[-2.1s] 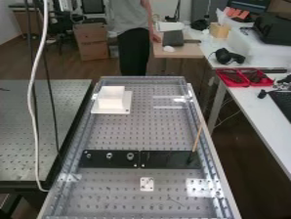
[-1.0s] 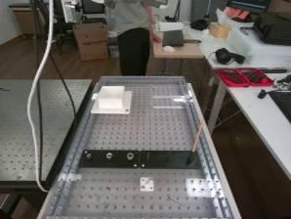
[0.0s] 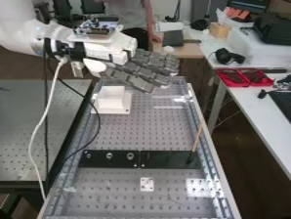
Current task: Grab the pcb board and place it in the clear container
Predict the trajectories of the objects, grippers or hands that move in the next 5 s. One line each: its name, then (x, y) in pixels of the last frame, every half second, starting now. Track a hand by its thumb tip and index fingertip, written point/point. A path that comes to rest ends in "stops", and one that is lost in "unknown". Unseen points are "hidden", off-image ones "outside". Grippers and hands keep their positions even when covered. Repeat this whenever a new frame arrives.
five-fingered robot hand: (157, 61)/(177, 59) (152, 80)/(174, 84) (141, 96)/(155, 114) (146, 112)/(156, 140) (146, 126)/(151, 150) (146, 137)/(146, 158) (149, 141)/(145, 158) (150, 142)/(148, 159) (150, 144)/(149, 161) (151, 147)/(150, 163) (151, 147)/(151, 163)
human hand in black glove on the left: outside outside (147, 5)/(151, 9) (148, 13)/(151, 18) (149, 18)/(151, 23) (150, 22)/(152, 27) (151, 24)/(152, 29) (151, 25)/(153, 30) stops

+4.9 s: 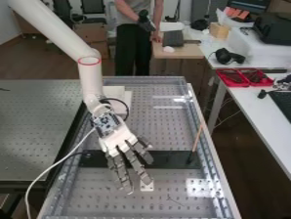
five-fingered robot hand: (151, 147)/(151, 163) (151, 149)/(151, 165) (151, 149)/(151, 164) (151, 150)/(150, 164) (151, 150)/(149, 163) (151, 151)/(149, 163) (151, 152)/(149, 163) (151, 151)/(149, 162) (153, 148)/(150, 157) (156, 137)/(153, 144) (160, 115)/(159, 120)
human hand in black glove on the left: (153, 26)/(155, 30) (152, 26)/(154, 30) (153, 27)/(154, 31) (153, 27)/(154, 31) (153, 28)/(155, 31) (154, 28)/(155, 32) (154, 29)/(155, 32) (155, 28)/(156, 31) (156, 25)/(157, 28) (156, 18)/(158, 21) (158, 13)/(160, 14)

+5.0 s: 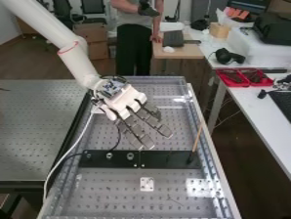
five-fingered robot hand: (160, 115)/(159, 120) (167, 93)/(170, 94) (175, 79)/(179, 76) (176, 77)/(180, 74) (176, 75)/(180, 71) (179, 83)/(184, 79) (179, 87)/(186, 83) (176, 83)/(186, 80) (164, 73)/(180, 71) (149, 62)/(166, 60) (133, 51)/(151, 50)
human hand in black glove on the left: (158, 13)/(160, 14) (160, 10)/(162, 11) (161, 10)/(163, 10) (160, 11)/(162, 11) (159, 12)/(161, 12) (158, 16)/(161, 16) (158, 17)/(162, 16) (155, 8)/(159, 8) outside outside outside
bare human hand on the right: (151, 41)/(159, 42) (151, 41)/(159, 42) (151, 41)/(159, 42) (151, 41)/(159, 42) (151, 41)/(159, 42) (151, 41)/(159, 42) (152, 41)/(159, 42) (160, 39)/(168, 39) (162, 39)/(171, 39) stops

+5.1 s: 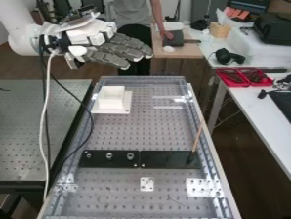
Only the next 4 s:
five-fingered robot hand: (130, 49)/(148, 48) (130, 49)/(148, 47) (131, 48)/(150, 47) (133, 49)/(152, 47) (134, 49)/(152, 47) (134, 48)/(152, 46) (134, 48)/(152, 46) (134, 48)/(152, 46) (135, 49)/(154, 47)
bare human hand on the right: (162, 40)/(171, 39) (163, 40)/(171, 39) (163, 40)/(171, 39) (163, 40)/(171, 39) (163, 40)/(171, 39) (163, 40)/(171, 39) (160, 39)/(167, 39) (154, 39)/(157, 41) (151, 39)/(154, 41)

